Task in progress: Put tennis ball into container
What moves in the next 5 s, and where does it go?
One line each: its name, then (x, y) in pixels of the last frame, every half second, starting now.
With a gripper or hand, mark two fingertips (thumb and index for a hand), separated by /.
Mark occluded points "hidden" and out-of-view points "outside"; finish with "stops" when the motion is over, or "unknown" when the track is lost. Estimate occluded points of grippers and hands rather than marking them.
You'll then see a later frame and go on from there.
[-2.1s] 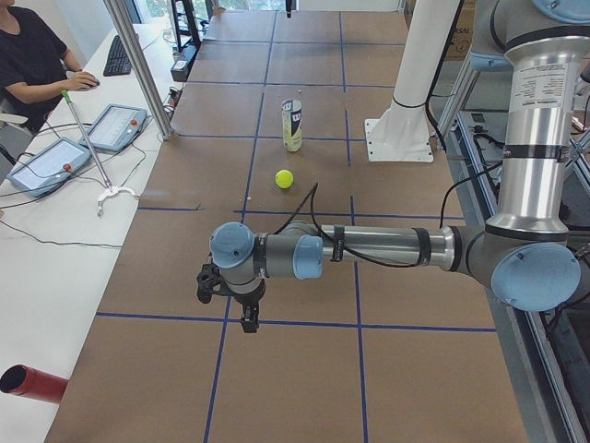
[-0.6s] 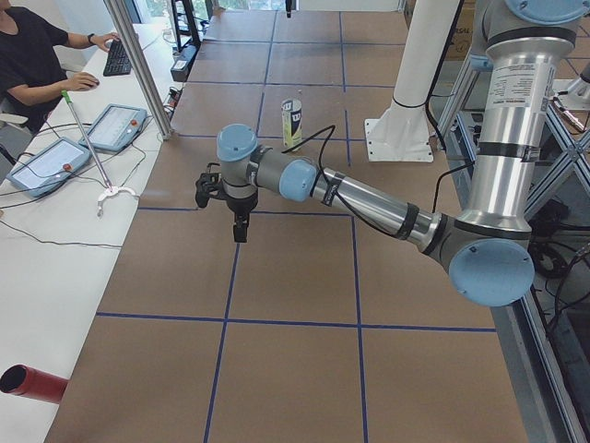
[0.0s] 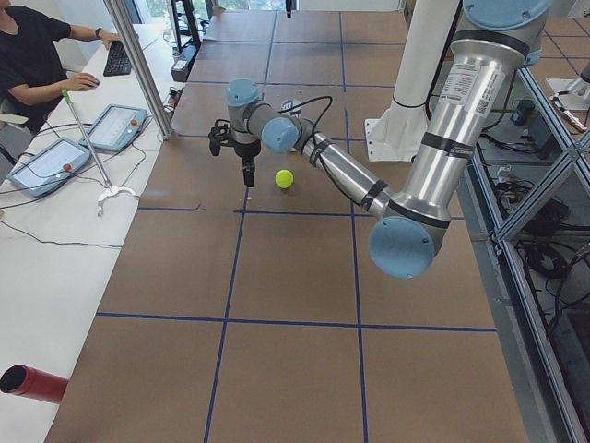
yellow tennis ball: (284, 179) (284, 179) (284, 179) (284, 179) (284, 179) (284, 179) (284, 174) (286, 162) (286, 140) (287, 114) (288, 95)
human hand on the left: (90, 78)/(99, 82) (91, 78)/(99, 82) (91, 78)/(100, 82) (91, 78)/(100, 82) (86, 73)/(93, 77) (81, 69)/(87, 72) (77, 69)/(82, 72) (77, 76)/(81, 80) (75, 80)/(79, 85) (73, 84)/(76, 89) (71, 86)/(75, 91)
human hand on the right: (110, 48)/(122, 41) (93, 62)/(102, 60) (77, 75)/(84, 78) (77, 75)/(84, 78) (76, 72)/(82, 76) (75, 70)/(80, 74) (74, 70)/(78, 75) (74, 75)/(78, 79) stops
robot's left gripper: (251, 185)/(252, 164) (269, 172)/(270, 154) (278, 174)/(280, 156) (279, 179)/(280, 162) (279, 184)/(280, 166) (281, 188)/(283, 170) (284, 187)/(285, 170) (284, 172)/(285, 161) (278, 138)/(279, 126) (280, 107)/(279, 95) (289, 102)/(288, 91)

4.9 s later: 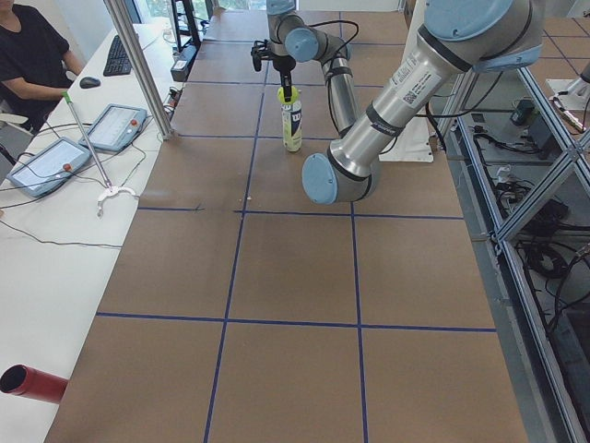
yellow tennis ball: (288, 94) (288, 98) (289, 101) (290, 107) stops
robot's left gripper: (288, 102)/(287, 91) (290, 101)/(288, 89) (290, 102)/(288, 90) (291, 104)/(289, 85) (288, 110)/(286, 91) (259, 135)/(261, 115) (225, 204)/(233, 182) (233, 291)/(241, 263) (248, 322)/(255, 292) (260, 329)/(264, 297) (264, 337)/(267, 304)

